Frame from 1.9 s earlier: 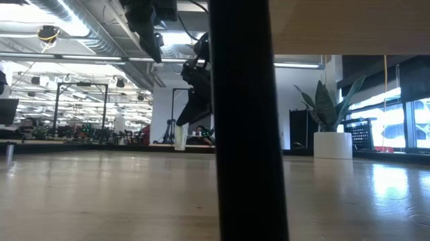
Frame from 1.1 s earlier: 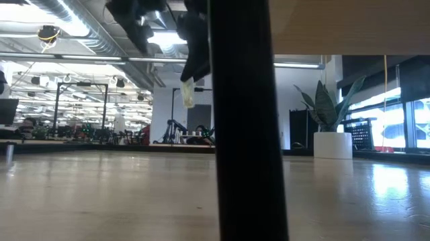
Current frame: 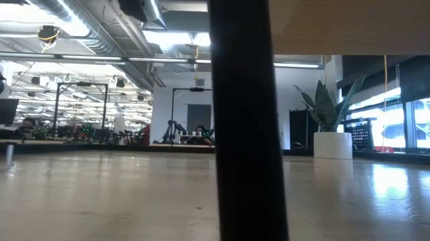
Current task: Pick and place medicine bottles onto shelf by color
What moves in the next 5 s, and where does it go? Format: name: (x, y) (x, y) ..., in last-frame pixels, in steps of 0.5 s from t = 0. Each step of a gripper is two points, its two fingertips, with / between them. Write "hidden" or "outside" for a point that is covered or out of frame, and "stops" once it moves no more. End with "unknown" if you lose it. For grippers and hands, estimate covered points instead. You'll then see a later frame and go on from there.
robot's left gripper: (145, 22)/(134, 8) (151, 18)/(140, 4) (155, 12)/outside outside outside outside stops
robot's right gripper: (240, 9)/(240, 17) outside outside outside outside outside outside outside outside outside outside

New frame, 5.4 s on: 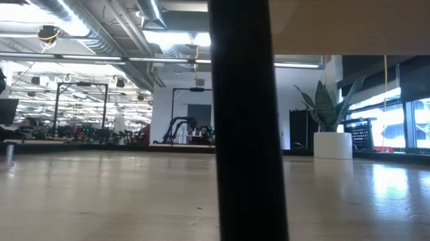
robot's left gripper: outside outside outside outside outside outside outside (115, 16)/(115, 16) (121, 47)/(121, 47) (122, 71)/(122, 71) (122, 71)/(121, 71)
robot's right gripper: outside outside outside (296, 7)/(296, 8) outside outside outside outside (346, 35)/(345, 35) (337, 49)/(337, 49) (337, 50)/(336, 50)

